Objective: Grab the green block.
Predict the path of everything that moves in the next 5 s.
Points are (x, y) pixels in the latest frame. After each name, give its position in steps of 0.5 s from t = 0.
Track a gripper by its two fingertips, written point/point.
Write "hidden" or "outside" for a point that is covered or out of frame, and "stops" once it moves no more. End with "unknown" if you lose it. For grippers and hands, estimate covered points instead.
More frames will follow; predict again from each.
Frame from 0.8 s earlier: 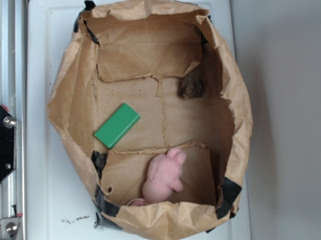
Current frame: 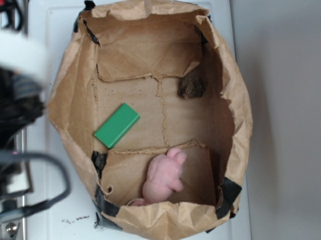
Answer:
robot's right gripper: (32, 89)/(49, 161) (90, 70)/(115, 129) (124, 68)/(154, 119) (123, 81)/(162, 124) (122, 84)/(162, 124) (123, 90)/(162, 129) (125, 110)/(161, 147) (126, 111)/(162, 144) (121, 111)/(153, 144) (116, 107)/(147, 140) (122, 111)/(152, 143)

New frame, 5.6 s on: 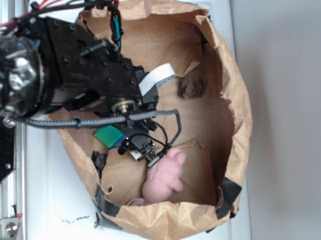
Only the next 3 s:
green block: (117, 125) (119, 127) (122, 128) (122, 128) (115, 125) (101, 119) (103, 115)
robot's right gripper: (119, 114)/(149, 146) (122, 116)/(151, 148) (133, 118)/(160, 149) (134, 121)/(155, 145) (125, 120)/(143, 145) (126, 118)/(139, 153) (139, 109)/(144, 151)

